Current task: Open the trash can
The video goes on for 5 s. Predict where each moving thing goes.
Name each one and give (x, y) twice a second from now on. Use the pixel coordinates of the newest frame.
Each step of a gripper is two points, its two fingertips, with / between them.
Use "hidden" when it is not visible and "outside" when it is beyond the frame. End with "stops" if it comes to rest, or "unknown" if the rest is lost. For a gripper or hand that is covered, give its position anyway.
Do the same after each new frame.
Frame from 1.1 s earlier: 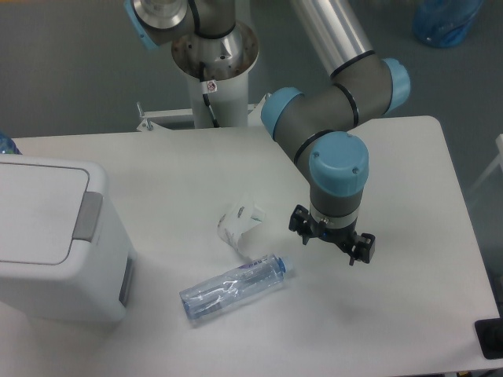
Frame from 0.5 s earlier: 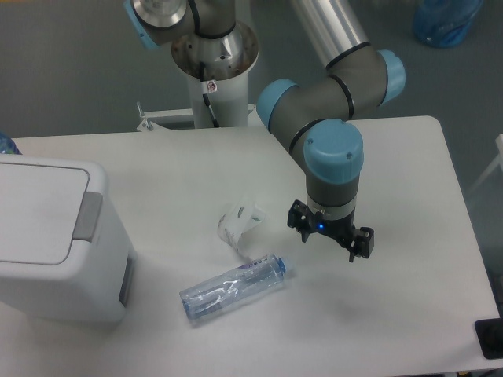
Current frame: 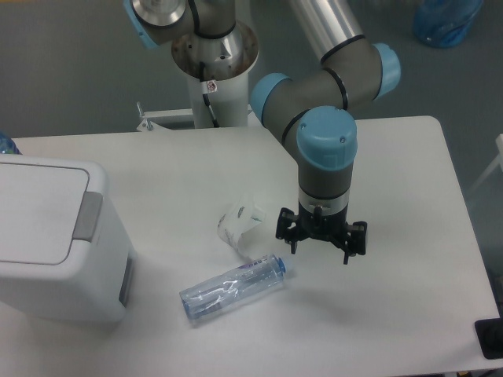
gripper: (345, 259)/(297, 250) (331, 263)/(280, 262) (271, 273)/(212, 270) (221, 251)/(158, 244) (188, 239)/(123, 230) (173, 234)/(112, 225) (159, 222)/(97, 211) (164, 230)/(104, 220) (161, 229)/(101, 219) (157, 230)/(96, 221) (155, 234)/(95, 225)

